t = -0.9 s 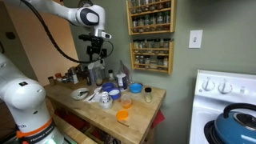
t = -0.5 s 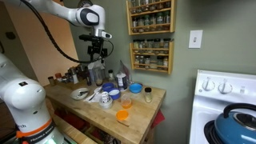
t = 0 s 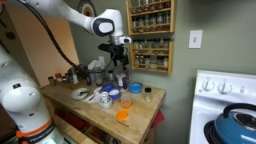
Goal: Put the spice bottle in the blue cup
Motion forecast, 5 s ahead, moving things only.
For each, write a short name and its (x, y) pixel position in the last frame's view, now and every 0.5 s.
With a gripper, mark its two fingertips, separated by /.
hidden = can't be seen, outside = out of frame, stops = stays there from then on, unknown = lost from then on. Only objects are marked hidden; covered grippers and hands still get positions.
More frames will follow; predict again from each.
glass spice bottle with black lid: (148, 95) (148, 95) (148, 95) (148, 95) (148, 95) (148, 95) (139, 90) (129, 85) (119, 81) (114, 84) (112, 84)
black two-finger gripper: (116, 66)/(125, 68) (138, 77)/(143, 80) (143, 81)/(147, 84) (145, 84)/(149, 87) (147, 87)/(152, 91) (146, 90)/(151, 94) (137, 86)/(142, 89) (128, 81)/(132, 83) (117, 76)/(121, 78) (112, 79)/(116, 81) (110, 80)/(115, 82)

